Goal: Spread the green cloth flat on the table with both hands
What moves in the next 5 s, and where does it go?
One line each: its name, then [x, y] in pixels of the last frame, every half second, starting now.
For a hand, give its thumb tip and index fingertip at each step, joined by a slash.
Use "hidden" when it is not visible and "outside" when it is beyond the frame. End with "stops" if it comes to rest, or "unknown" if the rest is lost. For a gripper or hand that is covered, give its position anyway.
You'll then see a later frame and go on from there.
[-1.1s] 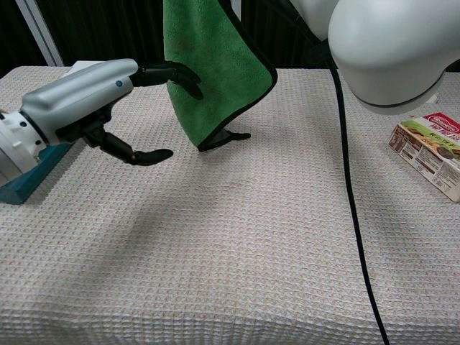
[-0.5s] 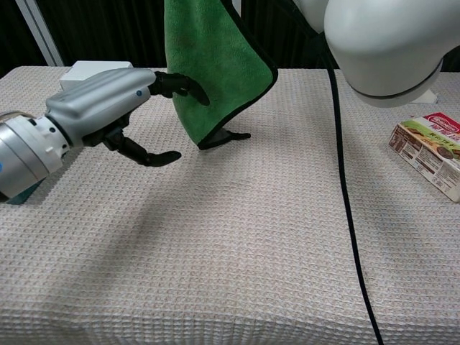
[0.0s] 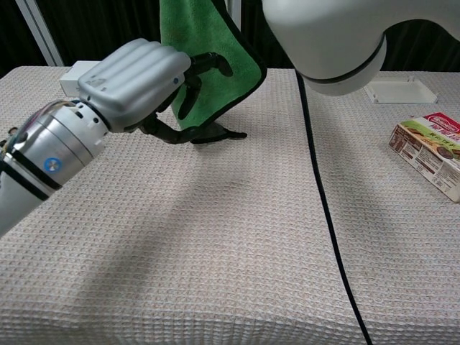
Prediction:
green cloth with black trim: [206, 60] [195, 61] [194, 62] [196, 62] [201, 59] [208, 49] [202, 37] [192, 48] [200, 106] [212, 153] [221, 180]
left robot hand: [201, 130]/[180, 118] [234, 121]/[216, 108] [224, 119]/[226, 101] [213, 97]/[216, 87] [196, 80]/[198, 72] [138, 60]/[148, 49] [115, 7]/[124, 0] outside [88, 112]/[99, 90] [95, 180]/[117, 161] [109, 224]/[129, 208]
right robot hand: outside outside outside outside outside outside outside outside [306, 47]/[295, 45] [322, 127]/[303, 127] [336, 173]/[314, 171]

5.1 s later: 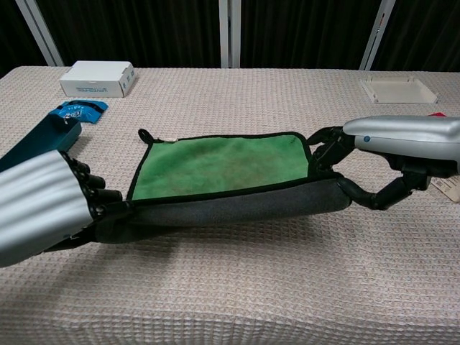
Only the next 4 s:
green cloth with black trim: [223, 185] [223, 197] [221, 198] [211, 195] [211, 197] [211, 197] [211, 196] [215, 209] [223, 220]
left robot hand: [111, 231]/[132, 216] [111, 245]/[142, 224] [73, 259]/[137, 211] [36, 251]/[101, 180] [10, 257]/[60, 183] outside outside outside outside
right robot hand: [339, 180]/[316, 178] [346, 268]/[304, 226] [360, 292]/[291, 224] [344, 270]/[276, 199] [333, 276]/[266, 207] [300, 275]/[272, 248] [259, 272]/[249, 262] [293, 279]/[288, 274] [325, 293]/[318, 290]

